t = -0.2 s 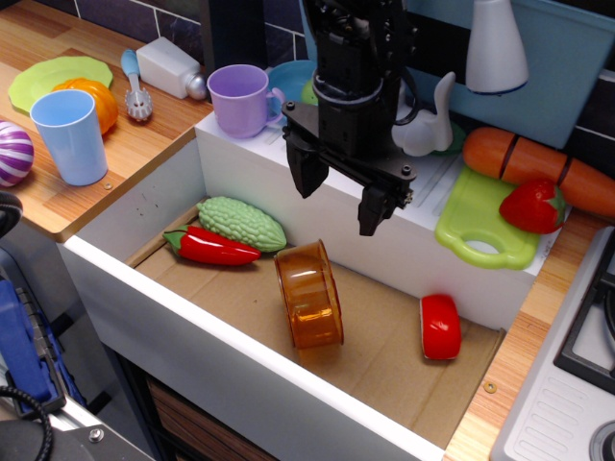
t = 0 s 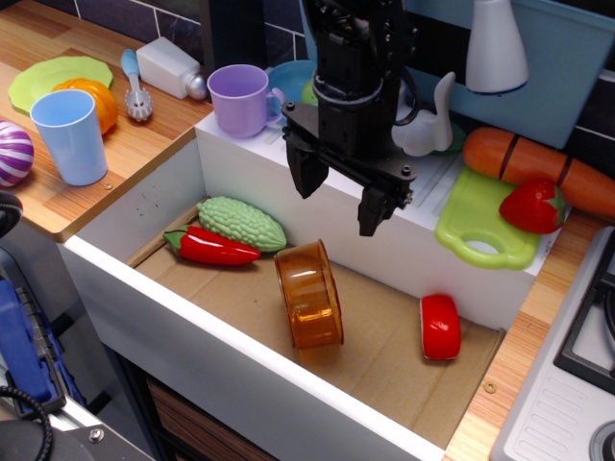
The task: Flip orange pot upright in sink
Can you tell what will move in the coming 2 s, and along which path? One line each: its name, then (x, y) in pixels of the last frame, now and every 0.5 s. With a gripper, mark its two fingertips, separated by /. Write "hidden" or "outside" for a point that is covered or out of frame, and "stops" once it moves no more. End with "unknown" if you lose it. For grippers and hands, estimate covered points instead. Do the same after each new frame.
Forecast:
black robot gripper: (305, 197)/(366, 234) (320, 216)/(380, 259) (326, 233)/(385, 280) (317, 249)/(373, 296) (305, 257)/(359, 306)

